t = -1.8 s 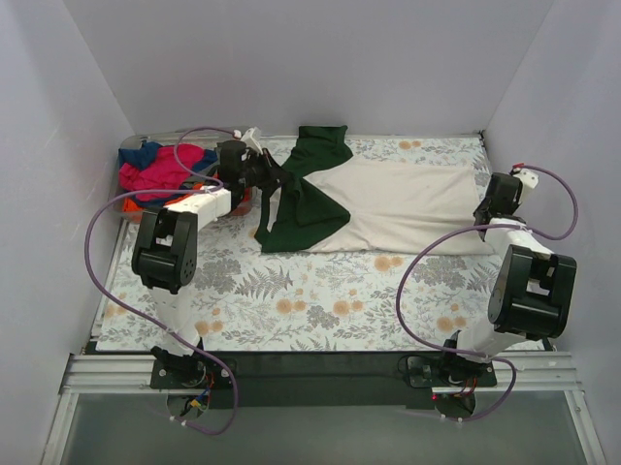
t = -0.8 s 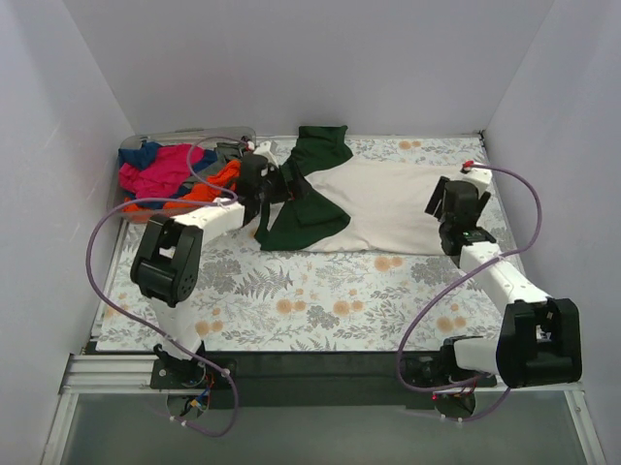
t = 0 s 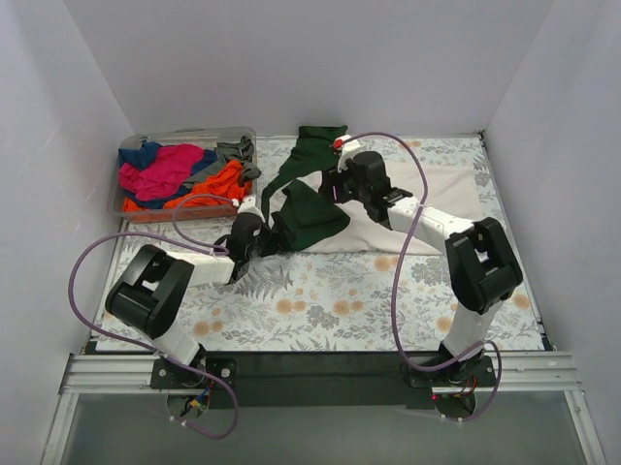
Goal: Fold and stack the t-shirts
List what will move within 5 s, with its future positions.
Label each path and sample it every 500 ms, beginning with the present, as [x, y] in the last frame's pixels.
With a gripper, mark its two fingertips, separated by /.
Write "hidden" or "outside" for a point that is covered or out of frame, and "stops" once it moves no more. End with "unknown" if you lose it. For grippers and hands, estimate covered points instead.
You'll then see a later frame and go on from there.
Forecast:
robot's left gripper: [271, 242]/[294, 236] [270, 244]/[287, 238] [269, 245]/[286, 240] [268, 247]/[285, 241] [268, 247]/[285, 241] [267, 247]/[284, 241] [268, 247]/[285, 241] [268, 247]/[285, 241] [267, 248]/[284, 242] [273, 229]/[292, 224] [293, 224]/[311, 221]
robot's right gripper: [319, 190]/[334, 183] [296, 217]/[306, 209] [296, 225]/[305, 218] [297, 226]/[303, 221] [297, 229]/[303, 223] [301, 220]/[302, 219] [322, 185]/[324, 184] [337, 182]/[340, 181] [357, 181]/[375, 176] [398, 206]/[421, 206] [405, 221]/[426, 222]

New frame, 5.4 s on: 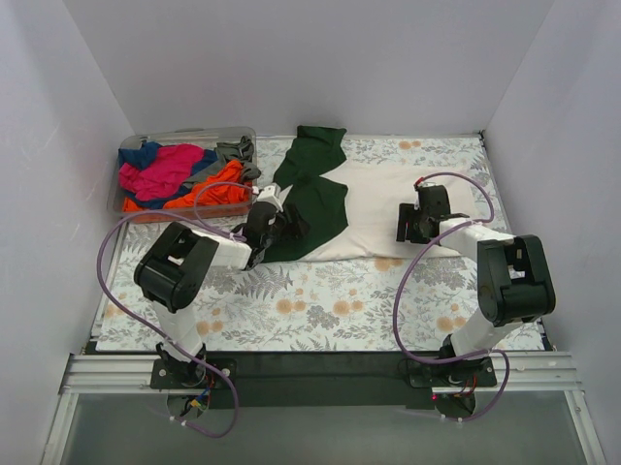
white t-shirt with dark green sleeves: [371, 206] [370, 210] [366, 222] [363, 233] [359, 240] stops
robot's left gripper: [292, 230]/[309, 227] [291, 233]/[308, 230] [286, 250]/[300, 246] [287, 262]/[302, 256] [273, 211]/[306, 203] [272, 150]/[301, 146] [281, 141]/[307, 140] [283, 142]/[304, 142] [287, 144]/[301, 144] [295, 151]/[298, 151] [293, 131]/[296, 131]
robot's right gripper: [400, 237]/[420, 239] [397, 248]/[417, 250] [398, 257]/[417, 260] [394, 267]/[413, 270] [395, 232]/[418, 235] [388, 190]/[410, 193] [384, 194]/[404, 195] [383, 193]/[403, 194] [383, 194]/[404, 195] [386, 196]/[407, 197] [429, 182]/[454, 189]

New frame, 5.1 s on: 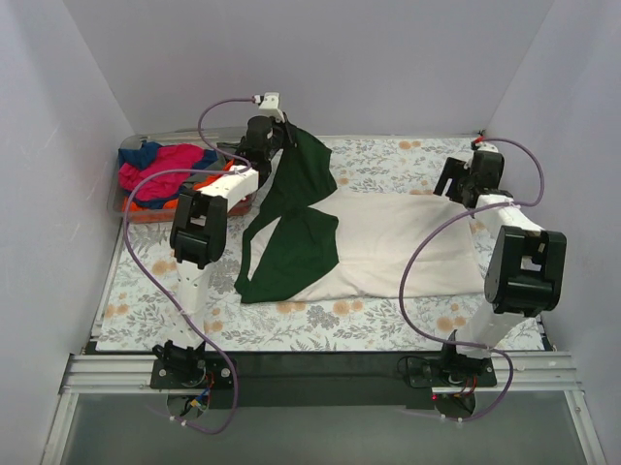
white t-shirt with dark green sleeves: [359, 238] [359, 239] [359, 239] [359, 239] [359, 239] [359, 240] [359, 245] [359, 250] [359, 255] stops
robot's left gripper: [293, 127]/[296, 127] [292, 133]/[295, 133] [290, 140]/[293, 140] [287, 141]/[290, 141] [285, 141]/[288, 141] [275, 141]/[278, 141] [267, 150]/[270, 150] [262, 186]/[265, 186] [256, 206]/[259, 206] [252, 223]/[254, 223] [253, 243]/[255, 243]
robot's right gripper: [437, 187]/[461, 194] [447, 188]/[470, 194] [450, 197]/[467, 202] [451, 194]/[459, 196] [452, 193]/[454, 194] [461, 189]/[463, 190] [462, 200]/[464, 201] [464, 213]/[466, 214] [469, 220]/[472, 221] [472, 229]/[475, 230] [473, 242]/[476, 243]

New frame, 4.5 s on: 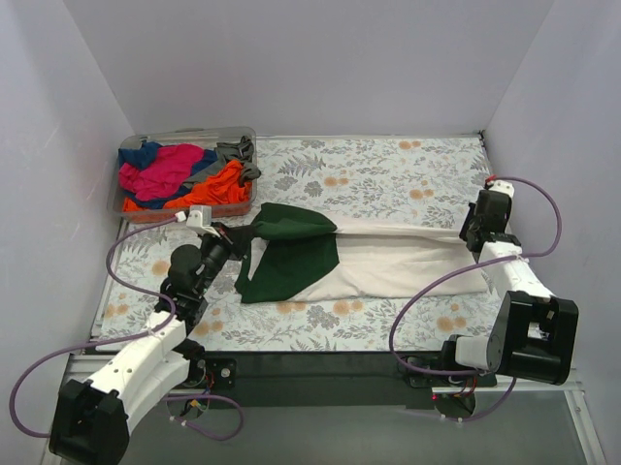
robot's left gripper: [251, 225]/[254, 225] [249, 244]/[255, 243] [246, 242]/[266, 237] [257, 239]/[284, 234] [233, 234]/[260, 224] [233, 234]/[260, 224] [233, 235]/[261, 225] [233, 237]/[261, 227] [236, 238]/[263, 228] [239, 242]/[266, 232] [246, 228]/[272, 219]
robot's right gripper: [472, 230]/[475, 231] [473, 243]/[478, 245] [459, 228]/[481, 236] [360, 226]/[377, 221] [287, 221]/[299, 210] [277, 239]/[288, 228] [280, 242]/[286, 235] [283, 247]/[284, 245] [292, 271]/[293, 269] [307, 280]/[309, 278] [318, 265]/[331, 253]

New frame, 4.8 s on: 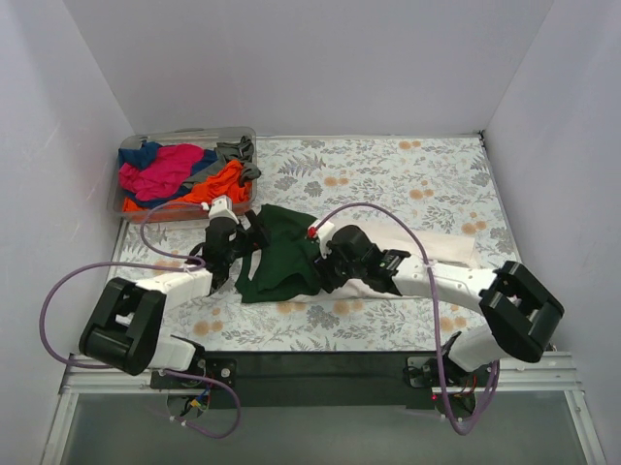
robot's left gripper: [242, 239]/[269, 230] [256, 216]/[280, 207] [282, 216]/[304, 211] [294, 237]/[314, 233] [292, 237]/[312, 233] [287, 239]/[308, 235] stops
robot's right gripper: [314, 281]/[324, 270] [347, 234]/[362, 226] [403, 233]/[420, 234] [432, 240]/[449, 244] [439, 226]/[454, 231] [451, 211]/[467, 215] [456, 219]/[468, 223] [453, 222]/[463, 225] [459, 214]/[461, 215] [456, 206]/[460, 207] [452, 196]/[467, 199]

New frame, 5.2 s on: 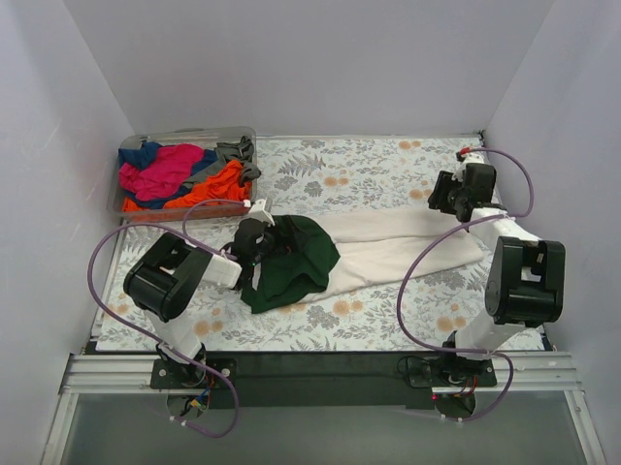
white t-shirt with dark green sleeves: [358, 252] [364, 245] [359, 239] [355, 235] [355, 235] [355, 233] [354, 230] [348, 232] stops
robot's left gripper: [288, 238]/[309, 236] [299, 227]/[321, 225] [305, 203]/[329, 201] [316, 180]/[340, 178] [330, 185]/[354, 191] [304, 173]/[333, 173] [302, 197]/[329, 195] [317, 179]/[342, 180] [327, 170]/[351, 174] [327, 171]/[352, 177] [298, 173]/[329, 176]
robot's right gripper: [430, 199]/[444, 201] [430, 216]/[442, 220] [422, 239]/[435, 245] [393, 266]/[406, 269] [393, 247]/[409, 249] [378, 242]/[392, 241] [376, 253]/[390, 253] [354, 265]/[366, 264] [349, 275]/[361, 274] [354, 262]/[371, 259] [367, 281]/[389, 275]

